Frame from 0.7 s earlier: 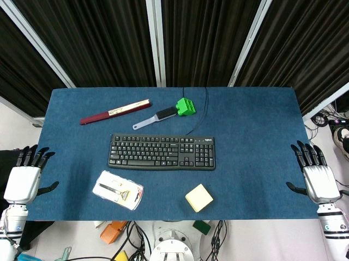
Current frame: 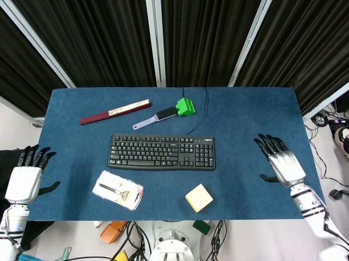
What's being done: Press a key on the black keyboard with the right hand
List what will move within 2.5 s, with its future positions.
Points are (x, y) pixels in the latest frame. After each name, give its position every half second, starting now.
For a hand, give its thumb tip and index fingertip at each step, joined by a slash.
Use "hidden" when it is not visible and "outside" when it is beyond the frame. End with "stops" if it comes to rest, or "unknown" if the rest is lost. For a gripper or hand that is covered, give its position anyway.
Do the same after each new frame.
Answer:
right robot hand: (261, 175)/(255, 139) (221, 162)/(210, 139) (204, 161)/(192, 144) (197, 160)/(185, 143) (206, 156)/(196, 136) (242, 150)/(239, 122)

